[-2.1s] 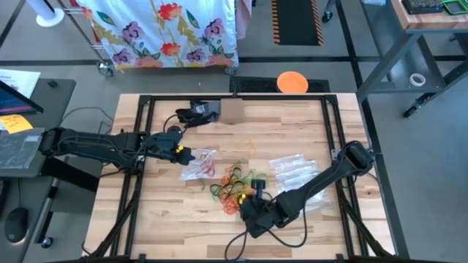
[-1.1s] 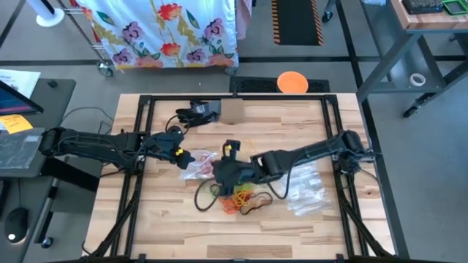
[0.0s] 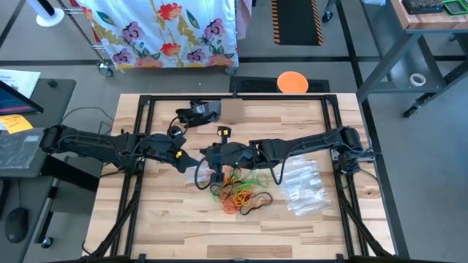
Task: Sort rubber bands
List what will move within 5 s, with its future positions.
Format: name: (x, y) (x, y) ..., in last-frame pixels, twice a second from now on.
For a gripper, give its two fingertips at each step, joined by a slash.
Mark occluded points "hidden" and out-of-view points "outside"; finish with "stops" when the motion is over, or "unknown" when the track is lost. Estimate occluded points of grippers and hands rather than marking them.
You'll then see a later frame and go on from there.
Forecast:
red rubber band: hidden hidden hidden hidden hidden hidden (211, 172) (209, 167) (203, 164) stops
robot's right gripper: (201, 149)/(201, 149) (201, 155)/(201, 155) (200, 164)/(200, 164) (204, 176)/(204, 176) (205, 168)/(205, 168) (210, 172)/(211, 166) (228, 165)/(229, 159) (228, 165)/(230, 159) (233, 178)/(234, 173) (230, 213)/(231, 208) (231, 207)/(231, 203)

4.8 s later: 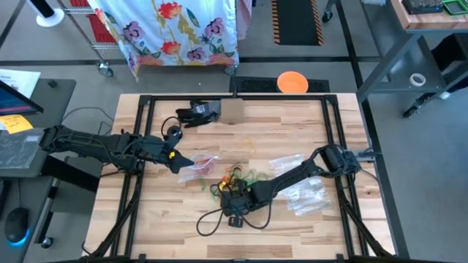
red rubber band: hidden hidden (225, 203) hidden (232, 221) (232, 225) (233, 228) (234, 229) hidden hidden hidden
orange rubber band: hidden hidden (227, 205) hidden (233, 222) (232, 225) hidden hidden hidden hidden hidden
robot's right gripper: (228, 208)/(229, 204) (230, 204)/(230, 204) (225, 199)/(225, 199) (238, 200)/(238, 200) (237, 219)/(237, 218) (235, 222)/(236, 219) (235, 224)/(235, 221) (239, 226)/(239, 222) (240, 223)/(240, 223) (233, 217)/(233, 217) (243, 229)/(242, 221)

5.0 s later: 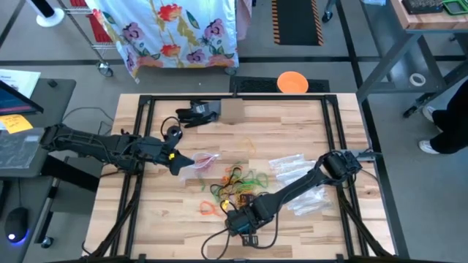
robot's right gripper: (243, 229)/(242, 221) (238, 233)/(236, 224) (243, 222)/(243, 222) (231, 218)/(231, 218) (222, 199)/(222, 199) (201, 170)/(201, 170) (194, 156)/(194, 156) (206, 162)/(206, 162) (213, 159)/(213, 159) (209, 164)/(209, 164) (211, 164)/(211, 164)

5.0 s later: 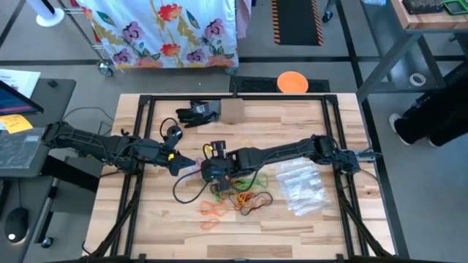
robot's right gripper: (211, 164)/(211, 164) (207, 163)/(207, 162) (205, 164)/(205, 157) (200, 167)/(200, 167) (200, 160)/(200, 160) (203, 169)/(203, 169) (210, 167)/(210, 164) (240, 180)/(241, 176) (226, 214)/(226, 210) (230, 204)/(230, 201) (230, 205)/(231, 202)

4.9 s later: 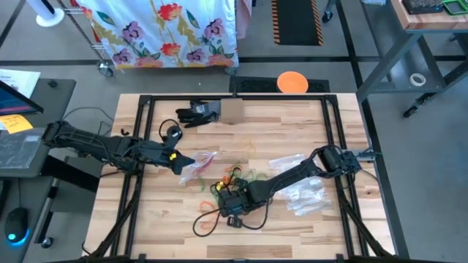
robot's right gripper: (229, 206)/(230, 203) (235, 207)/(236, 204) (232, 208)/(232, 208) (224, 193)/(224, 193) (243, 157)/(243, 157) (214, 150)/(214, 150) (196, 150)/(196, 150) (197, 158)/(197, 158) (206, 162)/(206, 162) (198, 161)/(198, 161) (202, 159)/(202, 157)

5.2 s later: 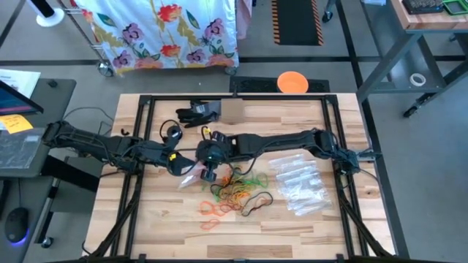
red rubber band: (199, 170) (200, 169) (200, 171) (201, 171) (203, 169) (203, 169) (205, 164) stops
red rubber band: (200, 171) (203, 170) (202, 172) (203, 172) (205, 169) (205, 169) (206, 165) stops
robot's right gripper: (202, 159)/(203, 156) (214, 161)/(214, 161) (205, 159)/(205, 159) (212, 159)/(212, 159) (243, 169)/(243, 169) (234, 194)/(234, 194) (218, 213)/(218, 208) (224, 216)/(223, 210) (227, 210)/(227, 209) (219, 206)/(219, 206) (216, 208)/(216, 204)

